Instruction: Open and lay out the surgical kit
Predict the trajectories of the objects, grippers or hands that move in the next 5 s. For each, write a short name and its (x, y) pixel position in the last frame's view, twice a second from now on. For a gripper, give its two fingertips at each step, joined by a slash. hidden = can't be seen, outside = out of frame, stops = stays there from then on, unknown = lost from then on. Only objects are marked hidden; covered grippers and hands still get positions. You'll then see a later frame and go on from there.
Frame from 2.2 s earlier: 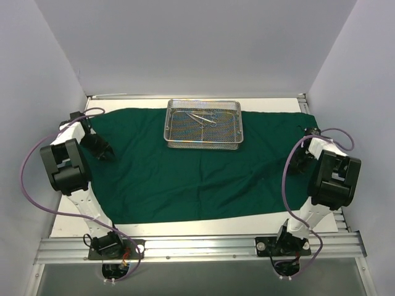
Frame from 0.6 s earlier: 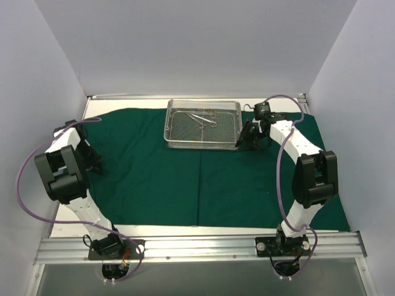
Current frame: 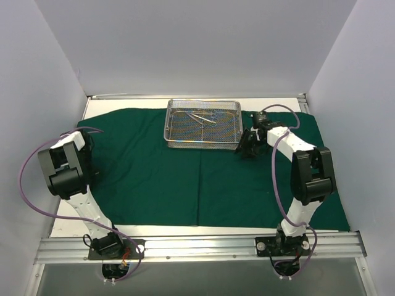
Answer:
green surgical drape: (205, 170) (205, 170) (205, 170) (205, 170) (205, 170) (203, 173) (203, 173) (204, 172) (211, 169) (221, 168) (219, 168)
left gripper: (99, 177)/(96, 179) (91, 175)/(88, 177) (104, 170)/(101, 172) (107, 170)/(103, 172) (101, 174)/(98, 176) (81, 180)/(78, 181) (84, 155)/(80, 157) (113, 164)/(109, 165) (130, 150)/(127, 152) (147, 135)/(144, 137) (124, 133)/(120, 135)
right gripper: (235, 152)/(243, 157) (236, 153)/(244, 157) (243, 151)/(250, 156) (245, 152)/(251, 156) (244, 152)/(250, 157) (244, 151)/(250, 156) (247, 148)/(253, 154) (249, 144)/(255, 149) stops

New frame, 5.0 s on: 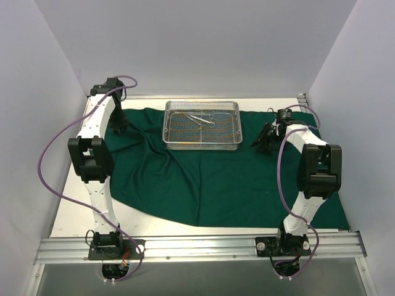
green surgical drape: (219, 168) (219, 168) (219, 168) (218, 168) (216, 168) (209, 169) (206, 170) (203, 171) (202, 171) stops
left gripper: (124, 132)/(120, 134) (121, 149)/(117, 151) (121, 154)/(117, 155) (118, 157)/(114, 159) (111, 161)/(107, 163) (89, 170)/(86, 172) (87, 175)/(83, 177) (85, 180)/(81, 181) (104, 173)/(101, 175) (97, 181)/(94, 183) (98, 166)/(94, 168)
right gripper: (251, 146)/(257, 152) (250, 147)/(257, 153) (250, 147)/(257, 153) (250, 147)/(257, 153) (250, 147)/(256, 153) (247, 145)/(253, 151) (243, 146)/(249, 152) (238, 147)/(245, 153) (240, 146)/(246, 151) (248, 146)/(255, 151) (256, 160)/(260, 163)

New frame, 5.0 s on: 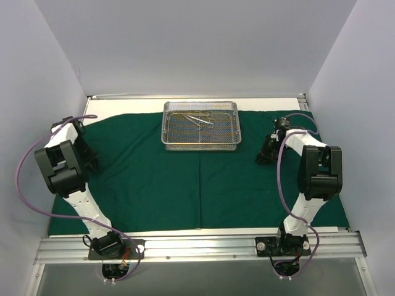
left gripper: (98, 170)/(95, 171) (95, 127)/(85, 133) (104, 122)/(92, 126) (113, 111)/(102, 113) (113, 118)/(103, 120) (109, 119)/(106, 120) (109, 111)/(106, 112) (122, 137)/(118, 138) (113, 125)/(98, 130) (107, 143)/(95, 149) (106, 146)/(101, 149)
right gripper: (256, 161)/(260, 164) (258, 144)/(267, 151) (246, 147)/(257, 154) (247, 150)/(258, 157) (246, 152)/(257, 158) (242, 151)/(253, 158) (241, 150)/(251, 158) (239, 155)/(249, 162) (241, 155)/(250, 163) stops

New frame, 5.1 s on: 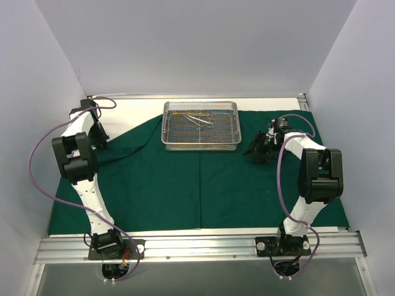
left gripper: (106, 147)/(102, 149) (91, 117)/(85, 120) (92, 99)/(81, 103) (109, 112)/(99, 115) (112, 122)/(104, 124) (111, 123)/(102, 127) (114, 138)/(101, 144) (120, 166)/(110, 173) (118, 172)/(111, 177) (118, 171)/(111, 176) (123, 146)/(108, 157)
right gripper: (243, 154)/(252, 162) (241, 153)/(251, 160) (241, 152)/(251, 160) (253, 141)/(261, 147) (268, 127)/(273, 131) (273, 126)/(278, 130) (265, 142)/(269, 146) (250, 168)/(254, 171) (254, 175)/(258, 177) (257, 170)/(263, 174) (246, 127)/(261, 136)

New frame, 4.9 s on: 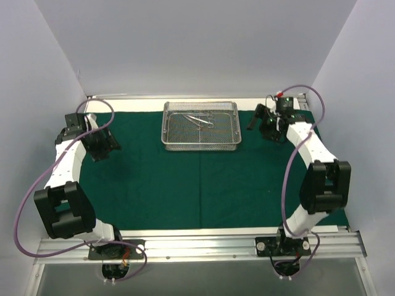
wire mesh tray: (201, 126) (201, 126) (201, 126) (201, 126) (201, 125) (199, 122) (181, 130) (170, 149) (164, 166) stops
long steel forceps: (201, 121) (201, 121) (201, 121) (201, 121) (201, 120) (199, 117) (187, 123) (178, 139) (172, 154) stops
small steel scissors: (194, 122) (194, 122) (194, 122) (194, 122) (193, 121) (191, 118) (179, 126) (171, 145) (165, 160) stops
left gripper: (120, 148)/(106, 158) (139, 137)/(121, 147) (150, 126)/(134, 134) (166, 126)/(157, 128) (165, 127)/(162, 127) (162, 124)/(159, 125) (143, 138)/(140, 140) (134, 166)/(131, 167) (134, 189)/(128, 193) (145, 182)/(128, 189) (152, 159)/(131, 164)
right gripper: (248, 129)/(263, 138) (238, 118)/(253, 125) (232, 122)/(245, 127) (232, 125)/(241, 127) (232, 123)/(238, 124) (231, 119)/(236, 120) (215, 123)/(219, 123) (201, 133)/(205, 133) (192, 143)/(196, 143) (191, 140)/(201, 140) (198, 135)/(214, 135)

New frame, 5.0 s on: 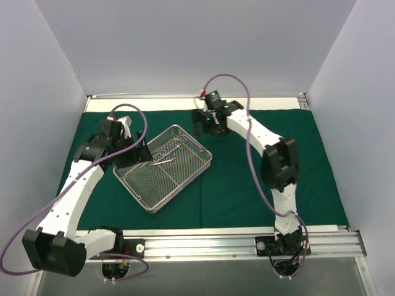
long steel forceps: (170, 152) (170, 152) (170, 152) (170, 152) (170, 151) (168, 143) (173, 138) (190, 156) (187, 165) stops
left gripper: (151, 160)/(130, 165) (166, 155)/(152, 153) (174, 150)/(165, 146) (175, 149)/(170, 147) (172, 147)/(170, 147) (170, 139)/(167, 139) (175, 136)/(173, 135) (179, 139)/(168, 137) (187, 153)/(178, 150) (187, 158)/(180, 156) (185, 162)/(181, 160)
right gripper: (196, 135)/(213, 135) (215, 136)/(232, 137) (228, 135)/(246, 137) (236, 134)/(254, 138) (237, 136)/(255, 141) (231, 135)/(249, 141) (194, 124)/(208, 132) (188, 121)/(199, 130) (229, 124)/(240, 135) (239, 127)/(251, 139) (242, 130)/(254, 142)

